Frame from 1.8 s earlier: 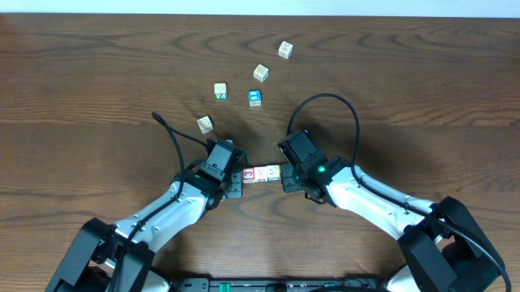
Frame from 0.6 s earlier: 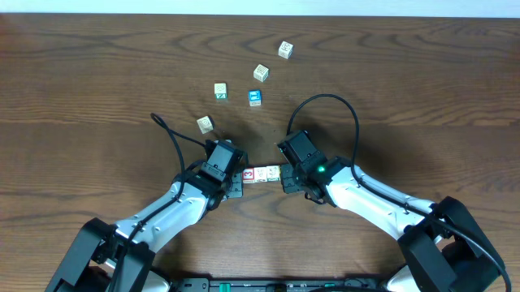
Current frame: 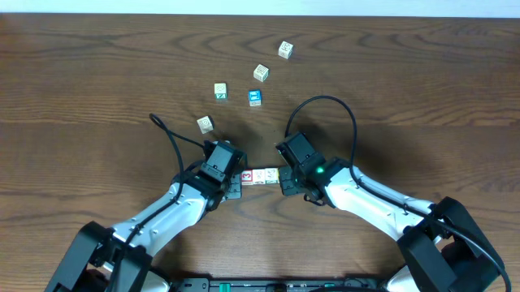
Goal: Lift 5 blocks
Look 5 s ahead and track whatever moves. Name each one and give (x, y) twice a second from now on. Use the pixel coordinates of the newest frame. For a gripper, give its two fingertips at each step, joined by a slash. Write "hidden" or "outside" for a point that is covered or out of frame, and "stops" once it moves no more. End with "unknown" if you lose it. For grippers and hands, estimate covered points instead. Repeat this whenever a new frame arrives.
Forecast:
red number 3 block: (246, 177) (245, 177) (245, 178) (245, 178) (248, 178) (251, 179) (253, 179) (255, 179) stops
white block with reddish marking: (258, 177) (257, 177) (258, 177) (258, 177) (260, 177) (263, 178) (265, 178) (267, 177) stops
white block with teal side: (271, 176) (270, 176) (271, 177) (271, 176) (273, 177) (276, 177) (277, 176) (279, 176) (281, 178) stops
yellow block: (284, 175) (282, 176) (283, 176) (283, 175) hidden hidden hidden hidden hidden (295, 178) (295, 178)
robot's left gripper: (227, 180)/(228, 180) (225, 179)/(226, 179) (226, 180)/(227, 180) (224, 181)/(227, 181) (226, 181)/(229, 181) (229, 182)/(232, 182) (230, 182)/(235, 182) (229, 182)/(236, 182) (230, 182)/(237, 182) (229, 183)/(239, 183) (224, 182)/(233, 182)
robot's right gripper: (290, 177)/(290, 177) (288, 178)/(288, 178) (289, 177)/(289, 177) (289, 177)/(294, 176) (292, 177)/(292, 177) (295, 177)/(295, 177) (298, 177)/(299, 177) (299, 176)/(305, 176) (302, 178)/(308, 178) (305, 182)/(314, 182) (309, 180)/(317, 180)

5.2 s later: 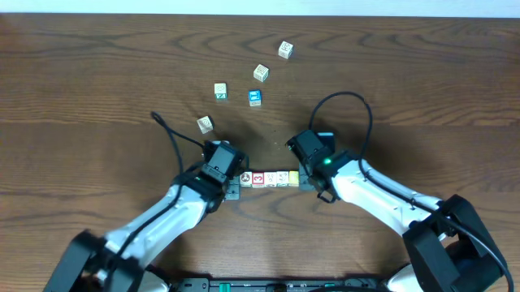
robot's left gripper: (217, 179)/(227, 179) (158, 136)/(168, 134) (103, 158)/(140, 147) (106, 165)/(144, 154) stops
robot's right gripper: (318, 175)/(319, 175) (344, 86)/(356, 87) (362, 69)/(411, 73) (363, 66)/(413, 70) (363, 64)/(414, 68) (378, 62)/(432, 66) (392, 50)/(456, 50) (416, 140)/(473, 141) (393, 155)/(440, 156) (382, 163)/(425, 167) (382, 163)/(425, 167)

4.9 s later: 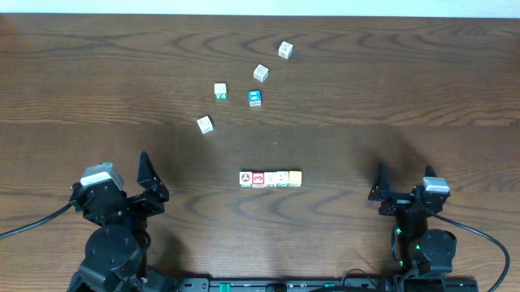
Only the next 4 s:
robot's left gripper: (106, 165)/(144, 154) (106, 161)/(144, 150) (103, 148)/(134, 142) (120, 158)/(148, 152) (132, 170)/(160, 161) (135, 170)/(163, 161) stops

